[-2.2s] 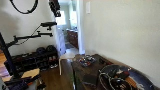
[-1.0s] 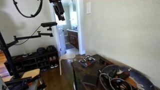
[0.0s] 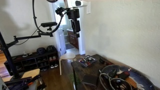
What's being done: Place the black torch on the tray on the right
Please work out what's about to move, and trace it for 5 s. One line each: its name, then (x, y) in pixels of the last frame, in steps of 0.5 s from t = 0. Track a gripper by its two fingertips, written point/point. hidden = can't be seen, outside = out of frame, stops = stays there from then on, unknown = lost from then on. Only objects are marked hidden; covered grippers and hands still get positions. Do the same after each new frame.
gripper: (78, 37)/(75, 34) (79, 37)/(76, 34) (82, 40)/(78, 37) (91, 47)/(86, 44) (96, 51)/(90, 48) (96, 52)/(90, 48) (98, 56)/(91, 52) (103, 59)/(95, 56) (106, 62)/(97, 58) (107, 64)/(99, 60) (109, 65)/(100, 62)

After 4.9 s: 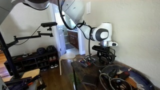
black torch: (102, 69) (102, 69) (102, 69) (102, 69) (102, 69) (102, 69) (101, 69) (101, 69) (100, 69) (100, 66) (102, 61)
gripper: (109, 65)/(100, 61) (110, 66)/(101, 62) (108, 67)/(100, 63) (107, 67)/(98, 63) (104, 65)/(96, 61) (107, 65)/(98, 61) (106, 66)/(97, 63) (104, 68)/(95, 65) (102, 69)/(97, 67) (101, 66)/(97, 65) (103, 59)/(98, 59)

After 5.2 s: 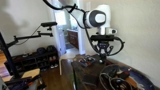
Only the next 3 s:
black torch: (102, 59) (108, 63) (113, 67) (117, 70) (118, 72) stops
black and red device: (124, 75) (124, 75) (124, 75) (124, 76) (125, 76) (126, 77) (126, 77)
gripper: (105, 59)/(101, 58) (112, 61)/(107, 61) (118, 66)/(113, 65) (120, 69)/(115, 68) (123, 68)/(112, 66) (119, 61)/(107, 58) (111, 56)/(101, 53)

